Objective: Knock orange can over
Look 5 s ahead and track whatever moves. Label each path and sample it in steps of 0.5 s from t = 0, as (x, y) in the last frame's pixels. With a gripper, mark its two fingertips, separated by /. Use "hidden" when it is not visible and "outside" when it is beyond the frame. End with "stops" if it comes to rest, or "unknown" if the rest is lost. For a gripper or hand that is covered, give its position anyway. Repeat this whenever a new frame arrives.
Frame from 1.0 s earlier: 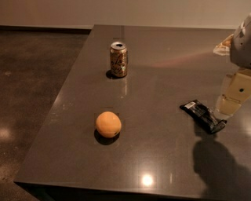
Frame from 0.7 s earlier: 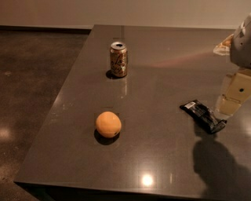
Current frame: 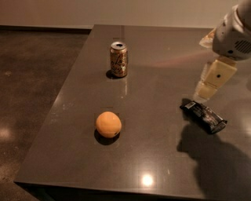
orange soda can: (119, 60) (119, 60) (119, 60) (119, 60) (119, 60) (119, 60) (119, 60) (119, 60) (118, 60) (121, 57) (134, 59)
robot gripper: (198, 100)/(201, 44) (180, 90)/(188, 41) (164, 82)/(176, 40) (147, 77)/(163, 41) (134, 74)/(152, 42) (125, 72)/(142, 43) (117, 71)/(134, 44) (112, 69)/(126, 47) (111, 64)/(117, 52) (114, 61)/(120, 49) (126, 62)/(131, 51)

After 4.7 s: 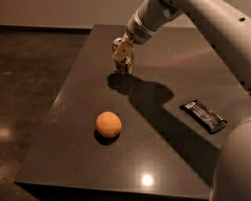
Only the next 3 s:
orange soda can: (123, 56) (139, 60) (150, 64) (155, 68) (157, 71) (144, 74) (130, 77)
robot gripper: (116, 60)/(122, 48) (132, 64)/(136, 52) (141, 68)/(145, 56) (146, 72)/(150, 59) (148, 75)/(151, 62) (145, 84)/(149, 62) (142, 92)/(146, 61)

